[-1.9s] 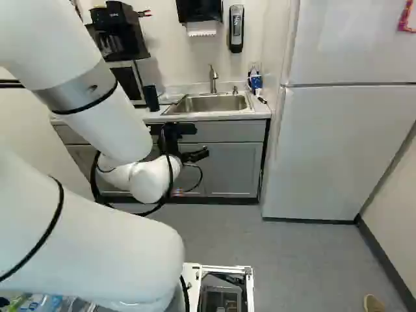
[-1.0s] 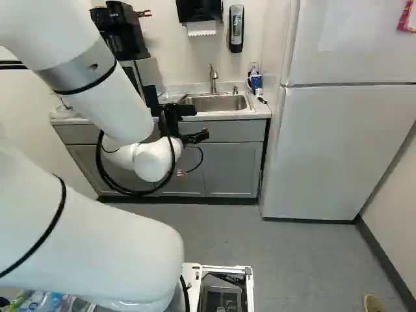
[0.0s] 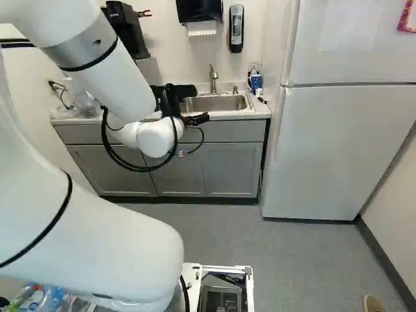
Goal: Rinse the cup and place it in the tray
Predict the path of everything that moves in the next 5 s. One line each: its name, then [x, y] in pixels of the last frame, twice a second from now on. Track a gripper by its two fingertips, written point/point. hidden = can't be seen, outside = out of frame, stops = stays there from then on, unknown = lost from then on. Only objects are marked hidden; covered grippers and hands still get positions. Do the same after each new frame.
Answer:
black robot gripper: [173, 118]/[208, 116] [172, 112]/[208, 111] [172, 106]/[208, 105] [171, 100]/[208, 99] [171, 93]/[208, 92] [171, 86]/[208, 85] [170, 79]/[208, 78] [170, 72]/[208, 71] [169, 66]/[208, 66] [169, 62]/[208, 62] [168, 60]/[207, 60]

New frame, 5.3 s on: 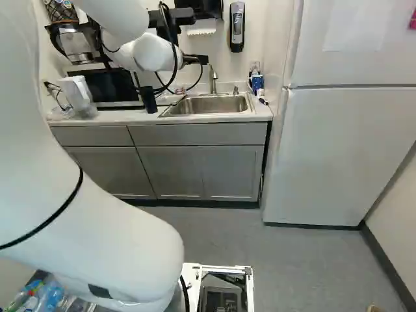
dark blue cup: [149, 99] [141, 102] [133, 105] [124, 107] [124, 108] [127, 109] [131, 110] [133, 111] stops
metal faucet lever: [211, 68] [208, 69] [204, 69] [200, 70] [202, 70] [207, 71] [213, 71] [220, 72] [224, 73] stops
black robot gripper: [168, 60]/[207, 60] [168, 60]/[207, 60] [168, 60]/[207, 60] [168, 60]/[207, 60] [168, 60]/[207, 60] [168, 60]/[207, 60] [168, 60]/[207, 60] [168, 60]/[207, 60] [168, 60]/[207, 60] [172, 61]/[209, 62] [178, 64]/[214, 66]

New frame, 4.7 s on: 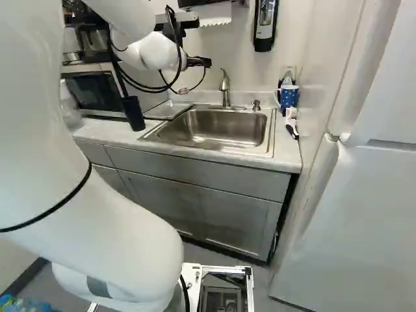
black robot gripper: [174, 62]/[211, 63] [181, 65]/[216, 68] [187, 67]/[221, 69] [192, 67]/[224, 70] [194, 67]/[226, 69] [196, 64]/[226, 66] [196, 61]/[227, 63] [193, 61]/[224, 63] [184, 63]/[217, 66] [176, 70]/[210, 73] [172, 85]/[207, 86]

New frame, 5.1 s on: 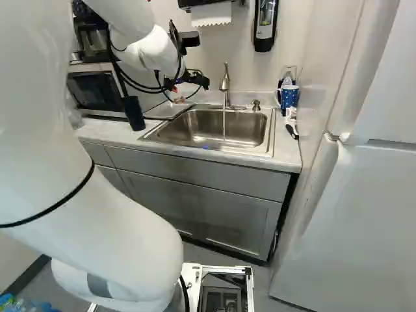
black robot gripper: [172, 88]/[207, 89] [178, 101]/[213, 102] [186, 111]/[222, 112] [189, 111]/[226, 113] [184, 111]/[220, 113] [172, 111]/[209, 113] [161, 112]/[198, 113] [150, 113]/[187, 113] [140, 115]/[176, 113] [130, 117]/[166, 112] [119, 118]/[155, 113]

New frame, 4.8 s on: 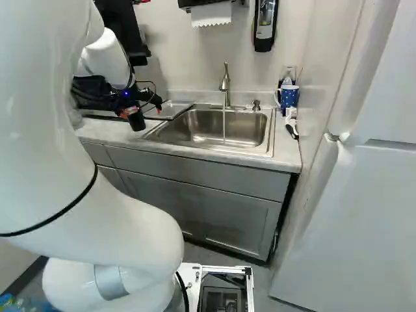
black robot gripper: [123, 118]/[159, 113] [113, 118]/[149, 112] [113, 120]/[148, 114] [114, 119]/[149, 112] [115, 117]/[149, 111] [117, 115]/[151, 109] [120, 112]/[153, 107] [122, 112]/[154, 107] [123, 115]/[155, 110] [124, 117]/[155, 112] [127, 117]/[149, 113]

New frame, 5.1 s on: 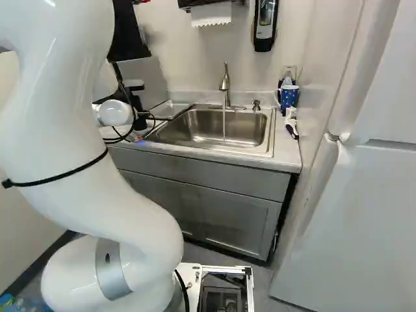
dark blue cup: [135, 112] [140, 107] [148, 98] [157, 93] [167, 92] [177, 94] [187, 100] [196, 109] [205, 118] [216, 123] [222, 121]
black robot gripper: [128, 116]/[147, 113] [132, 111]/[151, 108] [140, 103]/[159, 101] [149, 98]/[168, 96] [158, 98]/[177, 97] [168, 100]/[187, 99] [178, 105]/[197, 104] [187, 113]/[206, 112] [195, 120]/[215, 121] [207, 123]/[226, 123] [213, 120]/[231, 121]

